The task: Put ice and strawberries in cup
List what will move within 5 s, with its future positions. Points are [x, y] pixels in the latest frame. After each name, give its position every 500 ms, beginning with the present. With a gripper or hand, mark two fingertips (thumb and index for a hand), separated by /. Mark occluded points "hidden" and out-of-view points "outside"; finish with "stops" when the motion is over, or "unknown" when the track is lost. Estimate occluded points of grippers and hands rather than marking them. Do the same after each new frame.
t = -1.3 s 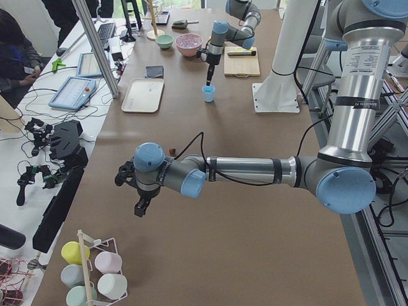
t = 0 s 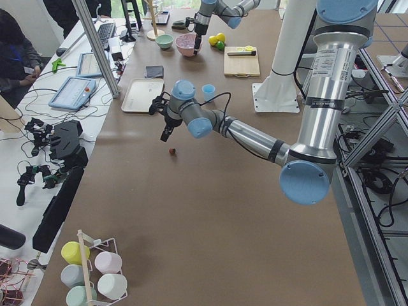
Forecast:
small red strawberry: [172, 152] [172, 152] [172, 152] [172, 152] [172, 152] [174, 142] [179, 121] [183, 101] [186, 89] hidden hidden
seated person's hand: [34, 76]/[36, 78] [34, 76]/[36, 78] [34, 76]/[36, 78] [34, 76]/[36, 78] [34, 76]/[36, 78] [30, 70]/[33, 72] [21, 58]/[25, 59] [13, 46]/[17, 46] [11, 36]/[16, 34] [20, 28]/[25, 26] [41, 46]/[46, 46]
robot's left gripper: [165, 141]/[173, 127] [175, 144]/[182, 132] [171, 150]/[178, 138] [169, 153]/[176, 141] [169, 156]/[175, 144] [170, 154]/[172, 150] [159, 145]/[161, 140] [161, 104]/[162, 99] [196, 87]/[196, 83] [204, 86]/[205, 82] [205, 89]/[206, 83]
robot's right gripper: [195, 57]/[195, 52] [191, 53]/[192, 48] [191, 53]/[192, 48] [191, 53]/[192, 49] [191, 54]/[192, 49] [191, 55]/[192, 50] [191, 55]/[191, 50] [190, 55]/[191, 50] [189, 53]/[190, 49] stops

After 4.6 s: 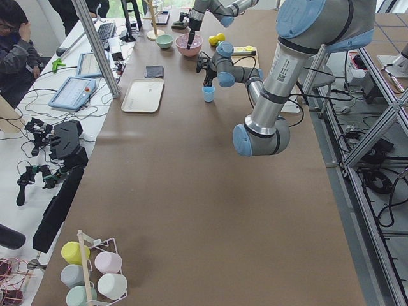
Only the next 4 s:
seated person's hand: [22, 26]/[27, 23] [49, 54]/[54, 56] [52, 59]/[57, 61] stops
robot's left gripper: [205, 87]/[205, 83] [205, 90]/[206, 80] [186, 94]/[191, 82] [155, 110]/[163, 101] [137, 151]/[148, 138] [149, 210]/[161, 191] [157, 226]/[168, 206] [155, 230]/[166, 209] [150, 225]/[161, 203]
robot's right gripper: [189, 52]/[190, 48] [188, 52]/[189, 47] [187, 46]/[188, 42] [187, 38]/[188, 33] [195, 21]/[195, 17] [203, 6]/[203, 2] outside stops

